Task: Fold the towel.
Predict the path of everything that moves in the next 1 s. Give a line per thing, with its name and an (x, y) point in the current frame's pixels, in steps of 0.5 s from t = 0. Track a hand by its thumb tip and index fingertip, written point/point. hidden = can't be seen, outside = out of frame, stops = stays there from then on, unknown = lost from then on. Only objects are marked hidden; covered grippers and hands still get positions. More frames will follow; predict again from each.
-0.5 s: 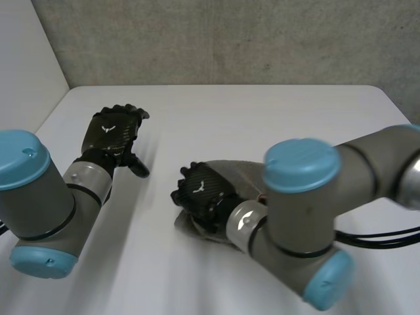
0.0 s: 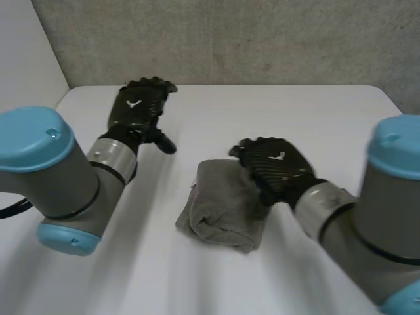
left robot hand: (173, 151)/(176, 91) (212, 222)/(222, 165) (197, 223)/(194, 173)
right robot hand: (255, 215)/(231, 154) (266, 226)/(260, 169) (246, 228)/(243, 175)

